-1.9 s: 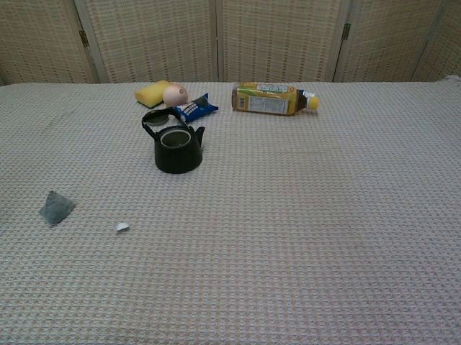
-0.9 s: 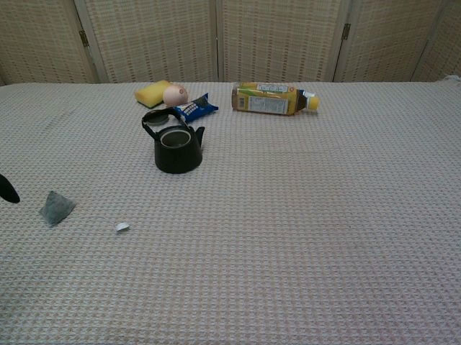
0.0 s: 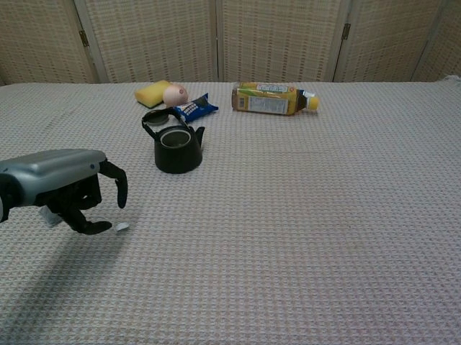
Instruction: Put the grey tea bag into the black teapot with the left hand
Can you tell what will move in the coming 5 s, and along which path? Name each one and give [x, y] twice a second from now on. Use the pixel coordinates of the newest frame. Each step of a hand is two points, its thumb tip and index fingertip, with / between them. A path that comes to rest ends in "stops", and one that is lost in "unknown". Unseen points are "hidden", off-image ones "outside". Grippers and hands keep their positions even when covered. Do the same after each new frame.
grey tea bag: [57, 208] [57, 208] [57, 208] [57, 208] [57, 208] [57, 208] [57, 207] [59, 204] [179, 178] [134, 159] [228, 128]
five-fingered robot hand: [111, 225]/[122, 207] [97, 224]/[107, 208] [112, 236]/[121, 219] [114, 235]/[121, 221] [119, 233]/[123, 221] [120, 230]/[123, 223] [121, 219]/[124, 212] [122, 188]/[125, 181] [145, 107]/[148, 100] [171, 83]/[174, 75] [192, 58]/[194, 52]

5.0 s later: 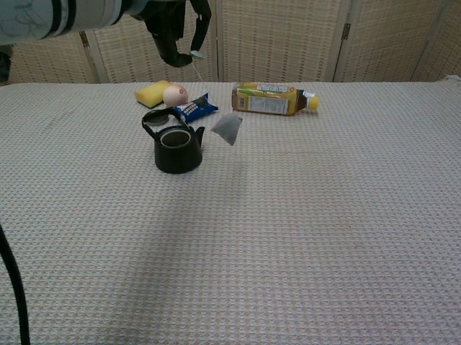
grey tea bag: [228, 128] [191, 147] [175, 132] [167, 133] [178, 123] [187, 120] [169, 135] [175, 132] [175, 136] stops
five-fingered robot hand: [192, 58]/[194, 52] [199, 55]/[202, 49] [197, 50]/[200, 44] [187, 51]/[190, 45] [179, 52]/[182, 46] [173, 53]/[176, 48] [168, 58]/[171, 52] [174, 63]/[177, 57] [161, 89]/[164, 83] [136, 124]/[143, 118] [129, 140]/[152, 121]

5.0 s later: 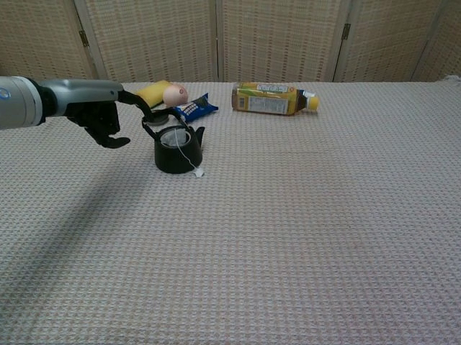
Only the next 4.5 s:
five-fingered robot hand: [129, 140]/[152, 121] [127, 150]/[158, 111] [132, 150]/[160, 126] [138, 150]/[163, 130] [141, 154]/[166, 135] [142, 162]/[167, 141] [147, 167]/[172, 143] [153, 149]/[179, 125] [101, 139]/[138, 93] outside

